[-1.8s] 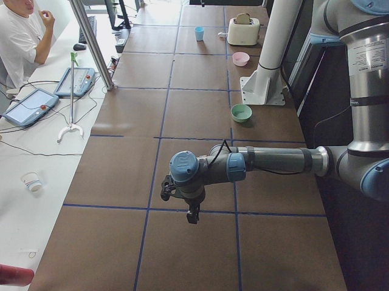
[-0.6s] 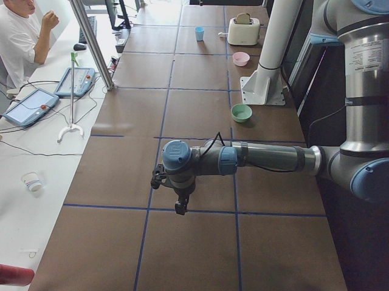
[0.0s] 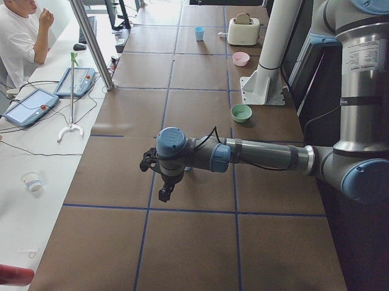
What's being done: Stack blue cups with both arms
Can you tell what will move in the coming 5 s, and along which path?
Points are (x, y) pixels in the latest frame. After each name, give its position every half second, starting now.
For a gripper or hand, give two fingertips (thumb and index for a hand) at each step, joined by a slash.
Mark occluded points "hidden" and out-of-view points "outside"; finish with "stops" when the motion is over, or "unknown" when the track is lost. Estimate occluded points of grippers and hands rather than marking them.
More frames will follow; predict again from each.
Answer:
light blue cup: (186, 162) (186, 162) (186, 162) (186, 162) (186, 162) (186, 161) (186, 160) (186, 143) (186, 119) (187, 94) (188, 83)
person's right hand: (43, 10)/(45, 9) (40, 10)/(42, 8) (36, 9)/(39, 7) (33, 9)/(36, 5) stops
robot's left gripper: (168, 199)/(179, 179) (174, 185)/(183, 167) (185, 176)/(188, 159) (186, 175)/(186, 159) (188, 175)/(188, 160) (189, 176)/(189, 162) (187, 168)/(187, 165) (182, 150)/(182, 149) (179, 112)/(179, 111) (185, 89)/(185, 88) (189, 86)/(190, 86)

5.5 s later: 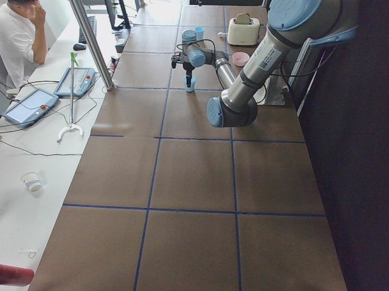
light blue cup: (199, 34) (199, 34) (199, 34) (199, 34) (199, 34) (199, 34) (199, 34) (199, 34) (199, 34) (199, 34) (185, 40)
person's right hand: (31, 8)/(33, 5) (35, 10)/(37, 6) (39, 11)/(40, 7) (44, 11)/(45, 9) (44, 12)/(47, 12) (45, 13)/(49, 16) (49, 21)/(54, 24) (58, 37)/(62, 38) (66, 53)/(70, 52) stops
robot's left gripper: (189, 87)/(190, 79) (192, 95)/(194, 84) (181, 129)/(188, 116) (178, 189)/(187, 170) (189, 209)/(195, 188) stops
robot's right gripper: (201, 5)/(198, 2) (201, 6)/(198, 2) (200, 6)/(198, 2) (199, 5)/(197, 2) (198, 5)/(196, 2) (196, 10)/(195, 6) (196, 22)/(196, 17) (199, 28)/(198, 23) (199, 32)/(198, 29) (197, 32)/(197, 32) (185, 36)/(185, 36)

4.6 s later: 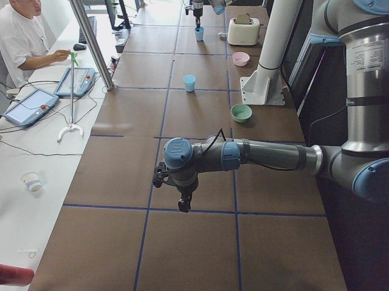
light blue cup: (199, 34) (183, 41) (180, 55) (182, 67) (186, 73) (187, 73) (189, 75) (189, 78) stops
robot's right gripper: (196, 32)/(196, 32) (184, 38)/(184, 38) (182, 59)/(183, 59) (187, 70)/(188, 70) (189, 70)/(189, 70) (191, 71)/(191, 71) (192, 73)/(194, 71) (191, 69)/(196, 63) (183, 43)/(184, 37) (190, 16)/(187, 11) (201, 5)/(198, 1)

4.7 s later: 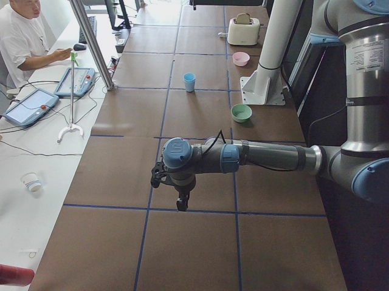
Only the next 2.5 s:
robot's left gripper: (186, 207)/(191, 185) (190, 212)/(194, 190) (194, 216)/(197, 193) stops
robot's right gripper: (195, 10)/(193, 5) (203, 4)/(201, 0) stops

